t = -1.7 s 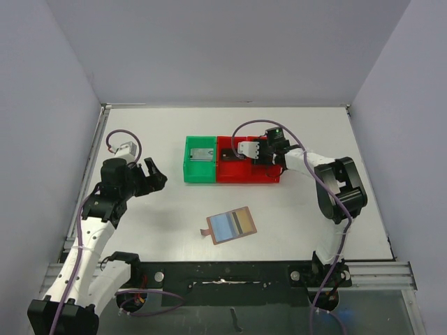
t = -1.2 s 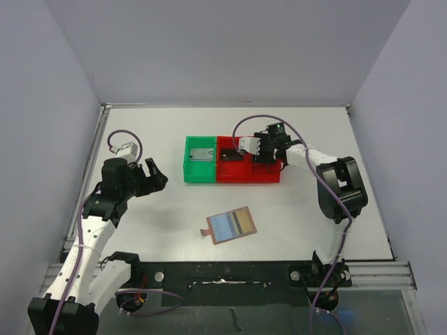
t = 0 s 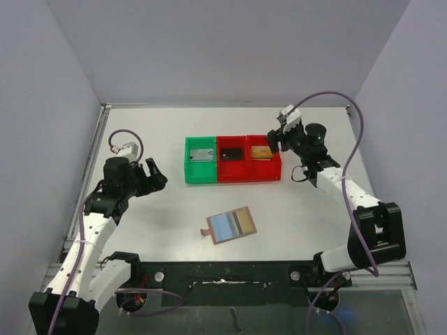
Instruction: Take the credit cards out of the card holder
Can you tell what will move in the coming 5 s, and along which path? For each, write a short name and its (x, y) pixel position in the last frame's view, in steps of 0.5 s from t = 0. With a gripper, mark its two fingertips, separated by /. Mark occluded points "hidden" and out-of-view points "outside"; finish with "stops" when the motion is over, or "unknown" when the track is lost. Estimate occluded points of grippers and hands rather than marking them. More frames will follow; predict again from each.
robot's left gripper: (148, 184)/(166, 179) (149, 181)/(163, 171) (195, 195)/(206, 189) (218, 207)/(229, 203) (223, 214)/(232, 210) (223, 216)/(232, 212) (227, 222)/(233, 220) (231, 223)/(236, 221) (231, 224)/(233, 223) (230, 223)/(230, 222) (229, 223)/(230, 223)
robot's right gripper: (266, 135)/(280, 126) (257, 152)/(266, 152) (263, 176)/(273, 182) (249, 199)/(257, 200) (242, 220)/(247, 221) (243, 220)/(247, 220) (242, 221)/(245, 222) stops

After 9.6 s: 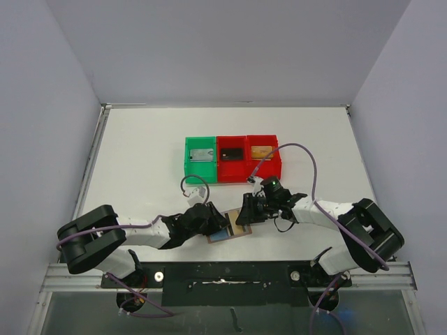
gold card with black stripe: (235, 223) (234, 223) (233, 223) (232, 224) (231, 224) (229, 224) (224, 224) (223, 222) (225, 218) (227, 214) (228, 208)
robot's left gripper: (226, 224)/(229, 223) (229, 224)/(231, 223) (228, 224)/(228, 224) (226, 226)/(227, 225) (225, 226)/(227, 225) (224, 224)/(224, 224) (219, 224)/(219, 224) (216, 223)/(216, 223) (217, 223)/(217, 223) (225, 213)/(225, 213) (225, 207)/(225, 207)
robot's right gripper: (236, 223)/(239, 223) (235, 223)/(238, 223) (235, 223)/(238, 223) (236, 221)/(239, 221) (234, 221)/(237, 221) (233, 221)/(236, 221) (231, 215)/(240, 215) (232, 203)/(246, 207) (236, 195)/(251, 201) (248, 201)/(256, 208) (247, 202)/(255, 207)

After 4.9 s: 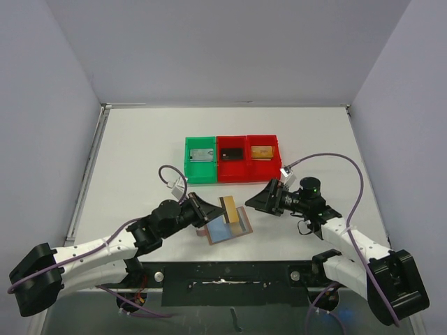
gold card with black stripe: (228, 209) (228, 205) (224, 204) (226, 203) (228, 202) (228, 205) (229, 206) (230, 206) (241, 196) (260, 175) (275, 156)
robot's left gripper: (225, 210)/(225, 210) (224, 205)/(224, 205) (220, 205)/(220, 205) (224, 205)/(224, 205) (222, 202)/(222, 202) (224, 208)/(224, 208) (223, 206)/(223, 206) (224, 206)/(224, 206) (219, 204)/(224, 201) (191, 184)/(206, 180) (140, 181)/(161, 172)
robot's right gripper: (246, 202)/(254, 208) (247, 201)/(255, 207) (246, 190)/(252, 195) (239, 200)/(242, 202) (237, 205)/(238, 206) (234, 204)/(234, 204) (234, 206)/(234, 206) (232, 206)/(232, 206) (244, 197)/(244, 197) (269, 179)/(269, 179) (280, 160)/(280, 160)

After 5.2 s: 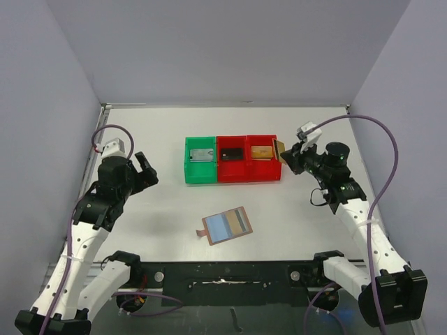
gold card with black stripe: (279, 151) (273, 147) (263, 144) (259, 150) (260, 152) (261, 152) hidden hidden (262, 152) stops
robot's left gripper: (133, 181)/(155, 172) (135, 188)/(156, 179) (134, 183)/(155, 175) (137, 184)/(158, 176) (140, 184)/(161, 178) (140, 184)/(161, 178) stops
robot's right gripper: (282, 153)/(282, 153) (285, 148)/(285, 148) (269, 145)/(269, 145) (265, 150)/(265, 150) (264, 144)/(264, 144) (263, 145)/(263, 145) (262, 153)/(263, 146) (260, 153)/(263, 139) (272, 134)/(276, 133) (262, 159)/(263, 159) (262, 159)/(263, 159)

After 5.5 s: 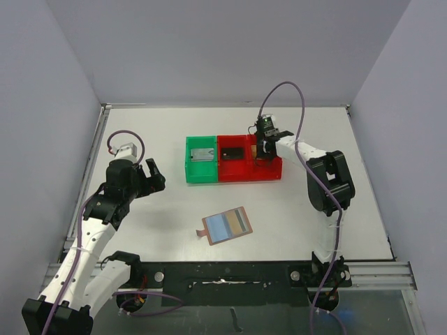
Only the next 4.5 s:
robot's left gripper: (143, 184)/(164, 178) (147, 185)/(167, 180) (186, 201)/(199, 197) (208, 225)/(221, 221) (208, 228)/(217, 224) (207, 232)/(210, 231) stops
robot's right gripper: (260, 154)/(263, 154) (256, 144)/(280, 147) (242, 191)/(257, 195) (238, 207)/(247, 210) (238, 215)/(243, 216) (239, 218)/(240, 219) (238, 216)/(243, 217) (238, 219)/(241, 219) (238, 218)/(238, 218) (231, 216)/(231, 216)

